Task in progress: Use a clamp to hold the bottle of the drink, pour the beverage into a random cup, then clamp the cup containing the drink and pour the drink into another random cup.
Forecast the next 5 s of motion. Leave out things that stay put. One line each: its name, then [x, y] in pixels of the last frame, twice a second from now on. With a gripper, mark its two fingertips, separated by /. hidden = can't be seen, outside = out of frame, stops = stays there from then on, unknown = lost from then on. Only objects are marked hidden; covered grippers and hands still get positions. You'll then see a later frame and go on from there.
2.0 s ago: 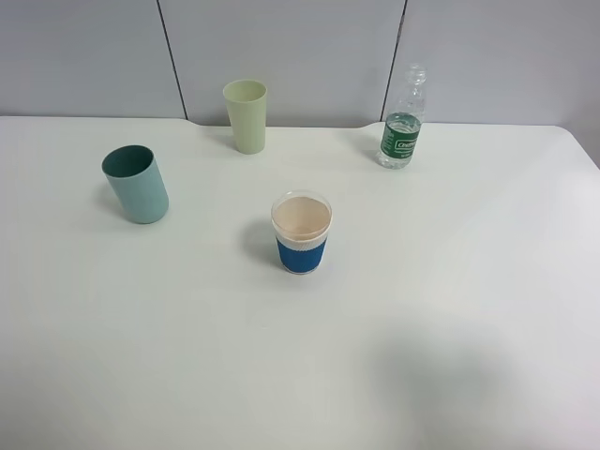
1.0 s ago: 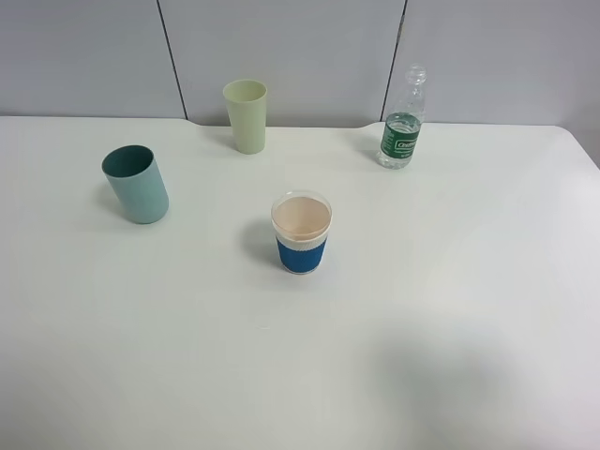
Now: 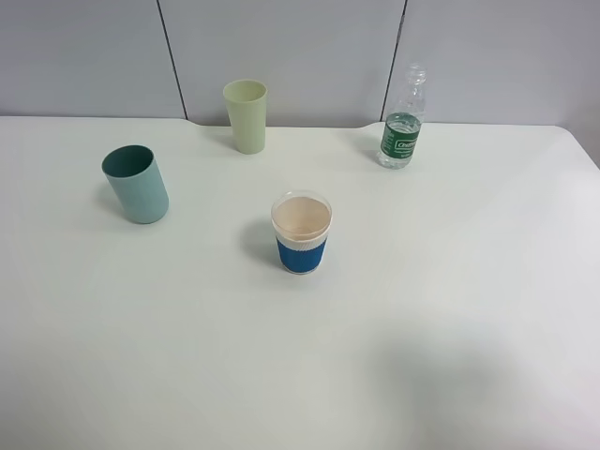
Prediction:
black robot gripper: outside outside outside outside outside [551, 176]/[555, 166] [508, 181]/[509, 172] [459, 180]/[460, 172] [412, 163]/[418, 154] [379, 149]/[403, 134] [362, 149]/[393, 130]

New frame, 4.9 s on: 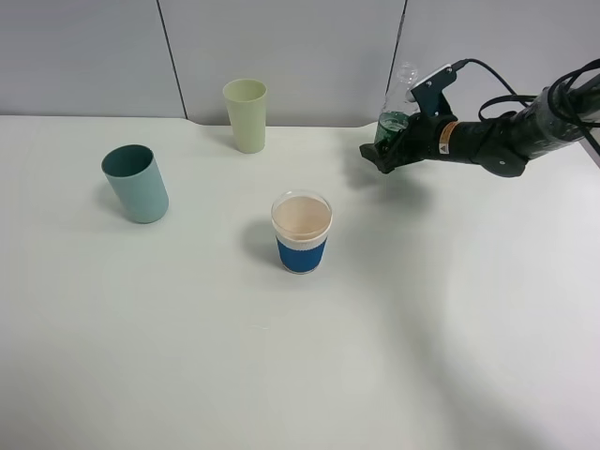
clear water bottle with green label: [395, 117] [391, 120] [395, 96] [401, 58] [400, 44] [358, 53] [315, 56] [272, 50] [223, 49] [183, 61] [178, 81]
black robot gripper: [361, 150]/[394, 129] [366, 145]/[391, 130] [370, 118]/[394, 106] [375, 77]/[399, 66] [375, 65]/[400, 54] [339, 83]/[369, 71] [300, 91]/[333, 74] [259, 83]/[291, 58] [216, 81]/[246, 49] [185, 93]/[211, 54] [181, 110]/[199, 65]

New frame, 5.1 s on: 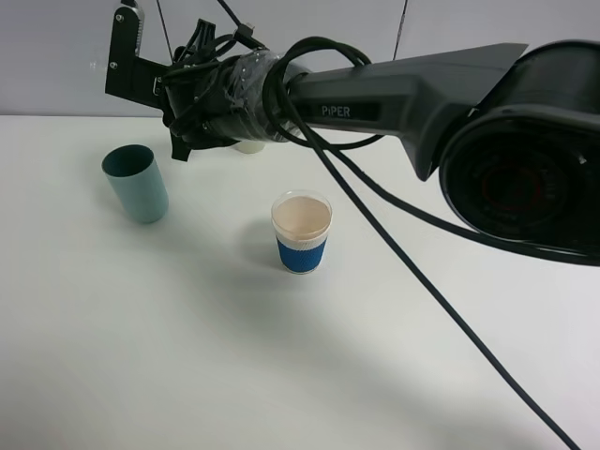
clear water bottle with green label: [176, 85] [174, 77] [174, 73] [175, 68] [178, 63] stops
black robot gripper: [180, 113]/[197, 67] [184, 104]/[195, 57] [186, 98]/[194, 51] [190, 92]/[191, 44] [197, 85]/[191, 38] [198, 85]/[189, 38] [199, 84]/[188, 38] [201, 83]/[187, 37] [201, 82]/[186, 36] stops

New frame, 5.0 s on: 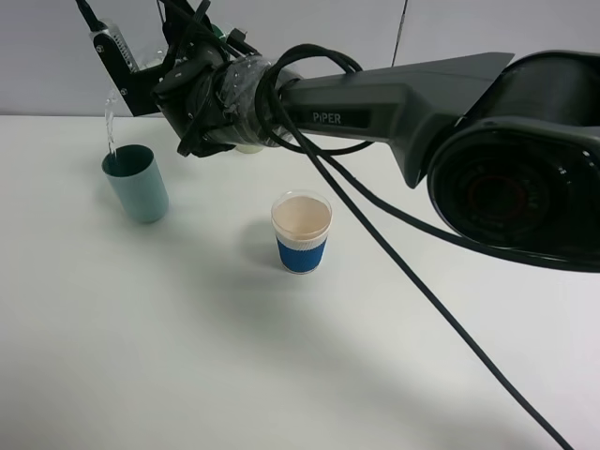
black robot gripper: [203, 78]/[184, 36] [204, 78]/[184, 36] [205, 75]/[184, 34] [207, 73]/[185, 32] [208, 72]/[184, 31] [209, 71]/[183, 31] [210, 70]/[182, 31] [211, 69]/[181, 31] [210, 67]/[176, 32] [207, 67]/[172, 35] [207, 66]/[170, 35]

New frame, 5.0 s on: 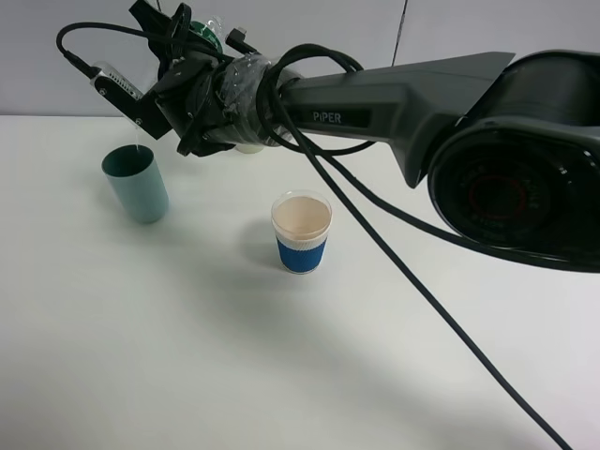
clear water bottle with green label: [178, 67] [175, 66] [187, 64] [200, 60] [226, 41] [253, 23] [279, 4] [333, 48] [373, 86] [368, 98] [363, 111]
black robot gripper: [207, 66]/[170, 35] [202, 71]/[171, 36] [197, 84]/[198, 55] [193, 96]/[226, 72] [213, 65]/[252, 48] [233, 35]/[278, 24] [253, 4]/[304, 0] [300, 67]/[345, 60] [336, 119]/[376, 108] [336, 133]/[375, 120] [336, 146]/[373, 132]

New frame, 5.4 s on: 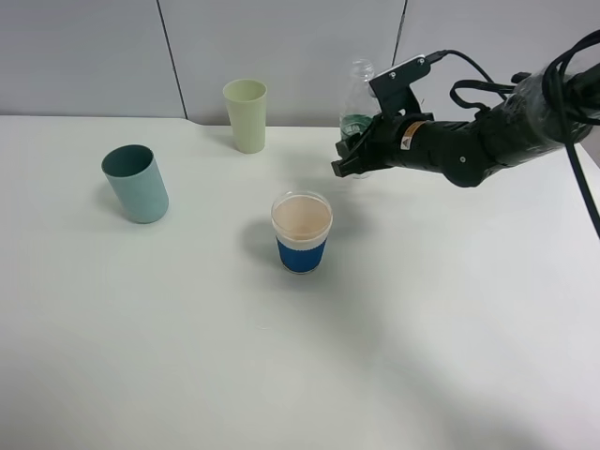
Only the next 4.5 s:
clear water bottle with green label: [359, 121] [362, 128] [362, 141] [369, 144] stops
black robot gripper: [336, 157]/[371, 142] [342, 166]/[375, 148] [341, 178]/[375, 160] [328, 164]/[382, 146] [333, 136]/[386, 120] [362, 75]/[400, 61] [449, 22]/[473, 15] outside outside outside

